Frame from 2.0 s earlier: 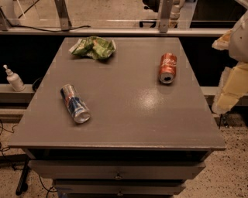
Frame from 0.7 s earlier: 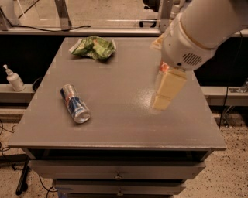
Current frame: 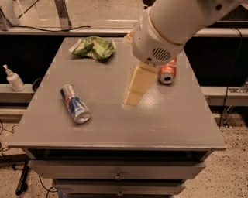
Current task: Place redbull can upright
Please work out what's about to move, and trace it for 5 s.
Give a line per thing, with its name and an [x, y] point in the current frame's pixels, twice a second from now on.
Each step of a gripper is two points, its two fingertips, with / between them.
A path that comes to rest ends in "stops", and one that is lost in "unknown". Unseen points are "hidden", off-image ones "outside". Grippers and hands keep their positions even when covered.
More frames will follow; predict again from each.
robot gripper with yellow fingers: [126, 108]/[124, 40] [113, 107]/[103, 40] [99, 107]/[82, 39] [88, 107]/[60, 45] [87, 104]/[54, 44] [88, 100]/[49, 43] [91, 89]/[35, 41] [103, 76]/[42, 45] [115, 74]/[55, 52] [128, 76]/[69, 60] [131, 77]/[73, 62]

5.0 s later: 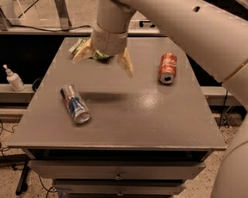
blue and silver Red Bull can: [75, 104] [75, 104] [75, 104] [75, 104] [75, 104] [75, 104] [75, 104] [69, 108] [63, 102] [57, 91] [51, 79]
robot gripper with yellow fingers: [131, 77]/[73, 62] [128, 76]/[69, 70] [124, 79]/[65, 79] [119, 85]/[60, 89] [114, 90]/[55, 99] [102, 93]/[44, 107] [88, 96]/[41, 115] [76, 99]/[50, 113] [68, 93]/[48, 105] [62, 82]/[42, 92] [57, 70]/[35, 79]

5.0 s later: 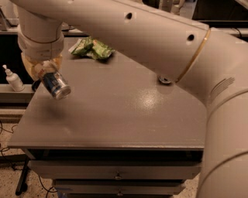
blue and silver Red Bull can: [51, 79] [50, 77] [49, 75] [51, 78] [60, 91] [69, 92] [78, 72] [80, 62] [82, 62] [85, 65] [85, 72]
robot gripper with yellow fingers: [57, 70]/[35, 79] [54, 68]/[33, 76] [52, 65]/[31, 72] [51, 67]/[31, 74] [55, 77]/[40, 86] [62, 76]/[51, 85] [72, 55]/[64, 62] [76, 45]/[67, 52] [77, 46]/[68, 53] [79, 48]/[70, 56] [81, 56]/[71, 65]

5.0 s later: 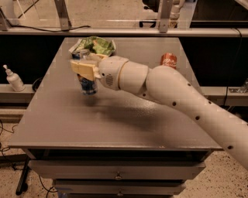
blue and silver Red Bull can: [85, 72] [82, 78] [82, 79] [84, 80] [85, 84] [87, 88] [88, 89] [90, 92] [92, 94] stops
robot gripper with yellow fingers: [81, 56]/[71, 65] [80, 62]/[69, 71] [80, 62]/[69, 72] [81, 64]/[70, 74] [83, 67]/[71, 79] [85, 71]/[74, 83] [87, 72]/[76, 86] [87, 73]/[76, 89] [97, 68]/[74, 104] [107, 62]/[80, 106] [115, 49]/[89, 94]

